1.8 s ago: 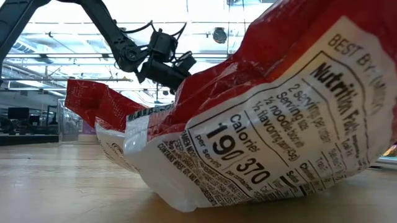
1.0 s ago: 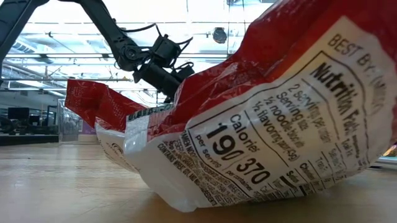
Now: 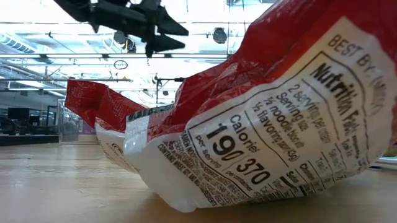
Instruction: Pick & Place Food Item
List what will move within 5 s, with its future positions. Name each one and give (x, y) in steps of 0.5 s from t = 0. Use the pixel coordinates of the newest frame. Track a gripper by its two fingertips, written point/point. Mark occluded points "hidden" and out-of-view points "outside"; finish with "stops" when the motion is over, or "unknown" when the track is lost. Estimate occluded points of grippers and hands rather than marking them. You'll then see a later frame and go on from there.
red and white ramen packet: (254, 115) (254, 115) (254, 115) (256, 113) (256, 110) (261, 115) (261, 115) (261, 115) (261, 115) (260, 121) (252, 132)
robot's left gripper: (185, 46)/(189, 34) (165, 35)/(166, 20) (164, 34)/(166, 18) (164, 35)/(166, 18) (164, 35)/(166, 18) (164, 35)/(166, 18) (166, 27)/(160, 2) (136, 6)/outside (173, 79)/(107, 91) (173, 110)/(78, 120) (189, 95)/(107, 104)
robot's right gripper: (264, 20)/(262, 30) (252, 15)/(239, 31) (271, 70)/(231, 86) (267, 115)/(233, 129) (275, 136)/(240, 154) (248, 134)/(247, 135) (225, 13)/(224, 13) outside outside outside outside

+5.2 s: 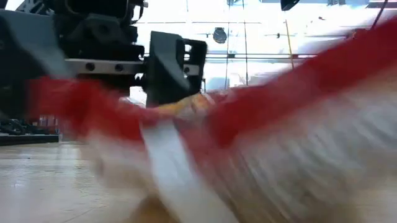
red and white ramen packet: (248, 136) (246, 136) (243, 135) (243, 134) (247, 131) (251, 129) (234, 86) (216, 44) (198, 1) (203, 47) (202, 76)
robot's left gripper: (177, 94)/(65, 99) (153, 103)/(149, 103) (180, 50)/(179, 50) (211, 45)/(175, 13) (224, 103)/(184, 82) (214, 98)/(166, 78) (210, 126)/(191, 121) outside outside (197, 35)/(198, 34) (195, 93)/(195, 93)
robot's right gripper: outside outside outside outside outside outside outside outside outside (237, 15)/(237, 15) (235, 32)/(235, 32)

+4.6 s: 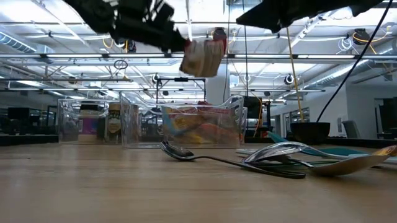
red and white ramen packet: (203, 56) (201, 81) (199, 107) (197, 112) stops
small iridescent spoon: (380, 153) (380, 153) (380, 153) (380, 153) (380, 153) (380, 153) (380, 153) (380, 153) (380, 153) (380, 153) (362, 136)
robot's left gripper: (198, 46)/(198, 46) (193, 100)/(193, 100) (192, 110)/(192, 110) (188, 106)/(192, 103) (184, 52)/(188, 45) (172, 29)/(174, 17) (150, 25)/(149, 11) (139, 41)/(139, 26) stops
robot's right gripper: (236, 20)/(236, 20) (235, 32)/(235, 32) (236, 30)/(236, 30) (236, 30)/(236, 30) outside outside outside (347, 86)/(332, 93) outside outside outside

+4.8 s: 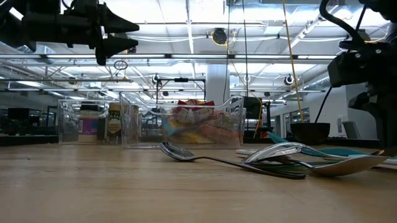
small iridescent spoon: (380, 153) (335, 109) (291, 66) (255, 40) (238, 38) (231, 33) (223, 32) (215, 32) (183, 93) (185, 110) (187, 127)
robot's left gripper: (139, 41)/(139, 26) (139, 40)/(139, 25) (139, 41)/(139, 25) (147, 35)/(145, 17) (197, 22)/(200, 5) (219, 14)/outside (222, 11)/(222, 9) (206, 16)/(206, 15) (177, 72)/(178, 72) (174, 84)/(174, 83) (174, 84)/(177, 79)
robot's right gripper: outside (346, 117)/(345, 117) (279, 37)/(279, 37) (247, 47)/(247, 47) (233, 40)/(233, 40) (233, 34)/(233, 34) (233, 34)/(233, 34) (253, 19)/(259, 18) (272, 19)/(279, 20) stops

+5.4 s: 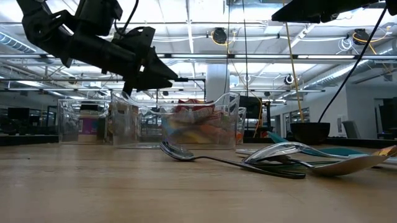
large iridescent spoon: (329, 160) (329, 160) (329, 160) (329, 160) (329, 160) (329, 160) (321, 157) (306, 147) (292, 129) (308, 151) (327, 139)
silver spoon: (228, 162) (228, 162) (228, 162) (228, 162) (228, 162) (228, 162) (225, 163) (220, 165) stops
large silver spoon: (329, 165) (329, 165) (329, 165) (329, 165) (329, 165) (329, 165) (317, 157) (293, 140) (271, 120) (295, 151) (280, 144)
shiny long-handled spoon: (316, 153) (316, 153) (316, 153) (316, 153) (316, 153) (316, 153) (319, 154) (321, 151) (318, 138) (326, 155) (328, 155)
teal plastic utensil: (323, 150) (323, 150) (323, 150) (323, 150) (323, 150) (323, 150) (327, 150) (327, 145) (312, 130) (336, 147) (348, 142)
robot's left gripper: (173, 84)/(178, 76) (171, 49)/(174, 39) (170, 54)/(176, 36) stops
robot's right gripper: (272, 19)/(279, 20) outside/(279, 3) (391, 87)/(378, 106) outside (392, 140)/(390, 162) outside outside (348, 149)/(348, 149) (324, 128)/(323, 128) (347, 146)/(347, 146) (359, 124)/(359, 124)

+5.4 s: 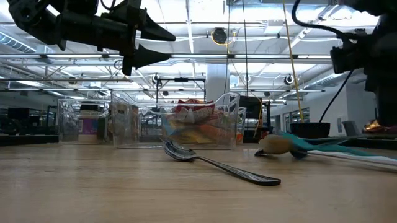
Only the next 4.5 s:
large iridescent spoon: (346, 138) (350, 138) (306, 83) (255, 30) (225, 21) (217, 36) (210, 44) (201, 65) (189, 107) (189, 122)
teal plastic utensil: (338, 149) (347, 154) stops
robot's left gripper: (170, 56)/(176, 37) (170, 56)/(176, 37) (170, 56)/(176, 37) (171, 52)/(176, 33) (196, 29)/(202, 11) (206, 15)/(212, 1) (206, 11)/(206, 10) (181, 46)/(181, 46) (177, 81)/(178, 79) (177, 85)/(178, 82)
robot's right gripper: (387, 124)/(387, 124) outside (351, 78)/(351, 78) (271, 38)/(271, 38) (242, 53)/(242, 53) (240, 60)/(240, 60) (240, 63)/(240, 63) (250, 52)/(253, 58) stops

